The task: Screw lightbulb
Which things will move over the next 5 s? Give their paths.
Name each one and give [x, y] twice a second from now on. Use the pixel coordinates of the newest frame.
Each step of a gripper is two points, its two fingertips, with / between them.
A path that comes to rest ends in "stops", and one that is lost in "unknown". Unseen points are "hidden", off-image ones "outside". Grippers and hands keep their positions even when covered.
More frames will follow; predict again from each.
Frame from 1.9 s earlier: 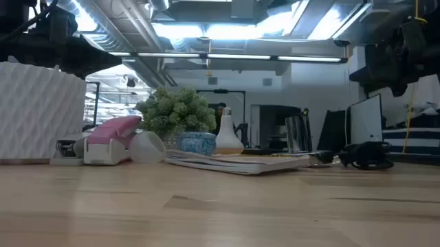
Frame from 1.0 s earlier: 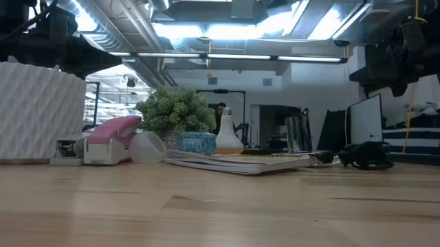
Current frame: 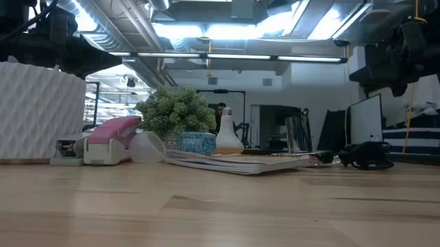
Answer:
white light bulb: [227, 137] [227, 137] [227, 137] [227, 137] [227, 137] [227, 137] [227, 137] [228, 136] [229, 136] [221, 136] [207, 139]
robot's left gripper: [121, 61]/[121, 61] [122, 59]/[122, 59] [121, 36]/[121, 36] [140, 24]/[140, 24] [203, 38]/[203, 38] [229, 68]/[229, 68] [227, 96]/[227, 96] [224, 107]/[224, 107] [238, 108]/[238, 108] [248, 100]/[248, 100] [228, 80]/[228, 80]

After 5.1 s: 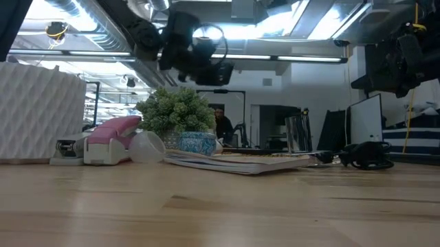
white light bulb: [204, 140] [204, 140] [205, 140] [207, 140] [213, 139] [212, 139] [212, 139] [218, 139] [233, 139] [240, 140] [249, 139]
robot's left gripper: [221, 86]/[221, 86] [207, 111]/[207, 111] [216, 113]/[216, 113] [228, 121]/[228, 121] [233, 97]/[235, 96] [207, 123]/[215, 120] [196, 135]/[204, 132] [204, 147]/[213, 144] [215, 155]/[223, 153] [222, 150]/[230, 148] [235, 137]/[242, 133]

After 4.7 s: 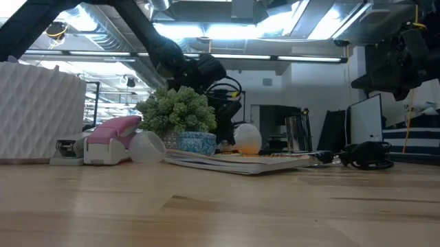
white light bulb: [243, 140] [253, 139] [253, 139] [249, 139] [250, 137] [272, 107] [311, 61] [326, 42] [325, 52] [321, 60] [316, 66]
small green potted plant: [176, 119] [176, 119] [170, 118] [164, 118] stops
robot's left gripper: [226, 145]/[233, 143] [239, 138]/[246, 133] [229, 151]/[235, 148] [223, 162]/[228, 161] [226, 154]/[230, 153] [251, 128]/[256, 126] [291, 84]/[297, 77] [304, 71]/[311, 65] [301, 81]/[309, 76] [306, 101]/[314, 97] [301, 105]/[308, 103]
robot's right gripper: [351, 86]/[351, 86] [352, 86]/[352, 86] [351, 86]/[351, 86] [352, 86]/[352, 86] [352, 86]/[352, 86] [352, 86]/[352, 86] [352, 83]/[352, 83] [342, 82]/[342, 82] [335, 85]/[335, 85] [331, 76]/[331, 76] [323, 83]/[323, 84]

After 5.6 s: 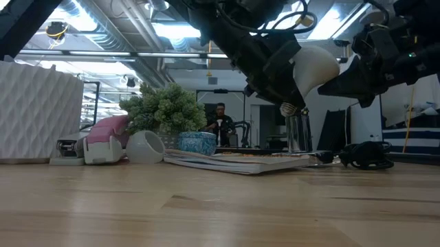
white light bulb: [311, 73] [305, 58] [282, 18] [245, 4] [249, 14] [263, 29] [284, 44] [288, 40] [288, 55] [278, 72] [270, 81]
robot's left gripper: [294, 111]/[300, 109] [285, 92]/[291, 87] [262, 52]/[267, 46] [222, 17]/[226, 10] [225, 52]/[230, 44] [279, 66]/[284, 55] [291, 85]/[297, 77] [301, 75]/[307, 62] [294, 101]/[300, 93] [286, 116]/[292, 110] [281, 109]/[286, 103]
robot's right gripper: [317, 90]/[317, 90] [317, 91]/[317, 91] [317, 91]/[317, 91] [317, 91]/[317, 91] [317, 90]/[317, 90] [315, 80]/[315, 80] [312, 57]/[312, 57] [312, 58]/[312, 58] stops

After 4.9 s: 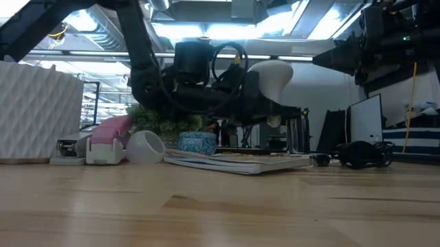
white light bulb: [271, 85] [282, 68] [291, 72] [299, 80] [299, 83] stops
robot's left gripper: [280, 115]/[285, 110] [292, 99]/[296, 92] [310, 98]/[316, 92] [302, 113]/[309, 110] [302, 119]/[309, 116] [302, 120]/[309, 117] [302, 121]/[309, 118] [302, 121]/[310, 116] [301, 113]/[313, 106] [296, 114]/[308, 105] [297, 119]/[309, 109]
robot's right gripper: [312, 61]/[312, 61] [312, 58]/[312, 58] [312, 58]/[312, 58] [312, 57]/[312, 57] [312, 49]/[312, 49] [297, 44]/[297, 44] [284, 58]/[284, 59] [284, 64]/[284, 64] stops

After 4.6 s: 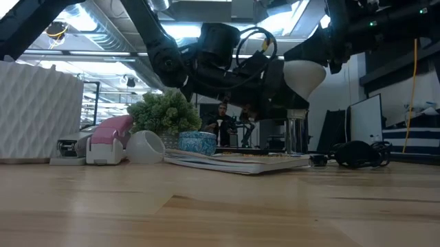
robot's left gripper: [295, 114]/[308, 105] [296, 121]/[307, 111] [277, 122]/[285, 116] [265, 106]/[274, 94] [268, 97]/[271, 89] [286, 70]/[286, 70] [281, 72]/[281, 72] [274, 78]/[274, 78] [275, 49]/[275, 49] [276, 51]/[276, 51] [284, 46]/[284, 46]

